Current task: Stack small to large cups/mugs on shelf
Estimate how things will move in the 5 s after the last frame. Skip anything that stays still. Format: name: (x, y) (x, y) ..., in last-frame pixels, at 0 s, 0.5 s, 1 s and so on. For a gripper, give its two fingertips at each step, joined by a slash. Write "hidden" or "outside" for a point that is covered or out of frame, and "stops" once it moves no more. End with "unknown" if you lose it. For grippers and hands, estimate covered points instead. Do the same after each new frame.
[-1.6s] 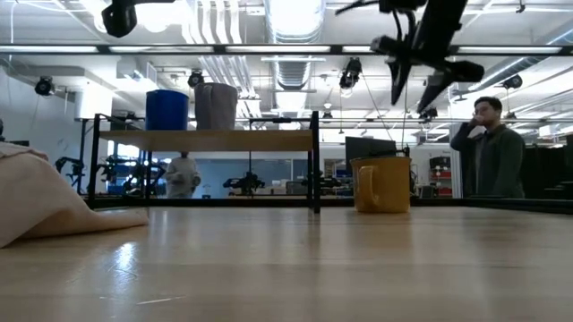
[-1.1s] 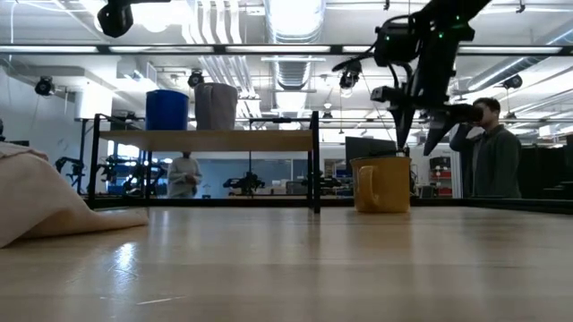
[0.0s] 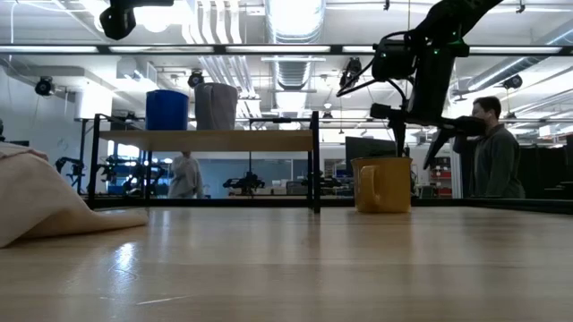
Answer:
yellow mug: (381, 185) (381, 181) (381, 178) (378, 148) (375, 108) (353, 50) (294, 57) (283, 82) (279, 94) (279, 98) (281, 104)
robot's right gripper: (400, 165)/(422, 169) (402, 174)/(412, 176) (407, 174)/(409, 174) (401, 142)/(402, 142) (397, 105)/(397, 105) (375, 56)/(376, 56) (317, 61)/(317, 62) (301, 83)/(302, 84) (300, 100)/(301, 100) (301, 101)/(302, 102) (302, 105)/(303, 106)

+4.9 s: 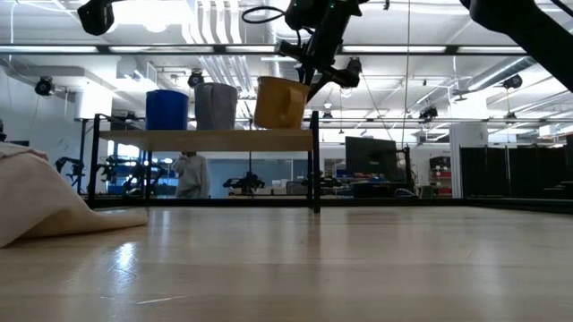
robot's left gripper: (164, 4)/(164, 4) (162, 3)/(162, 2) (161, 3)/(161, 3) (161, 2)/(161, 2) outside outside outside outside outside outside outside
robot's right gripper: (302, 103)/(303, 103) (299, 104)/(300, 105) (295, 102)/(302, 105) (295, 74)/(302, 78) (304, 9)/(310, 14) outside outside outside outside outside outside/(429, 0)

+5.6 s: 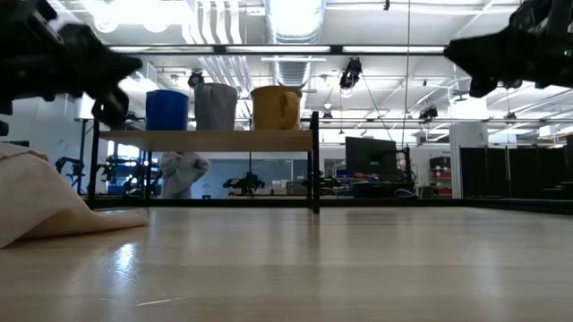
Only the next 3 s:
robot's left gripper: (136, 60)/(136, 60) (143, 99)/(143, 98) (144, 124)/(144, 124) stops
robot's right gripper: (447, 45)/(443, 51) (443, 89)/(440, 93) stops

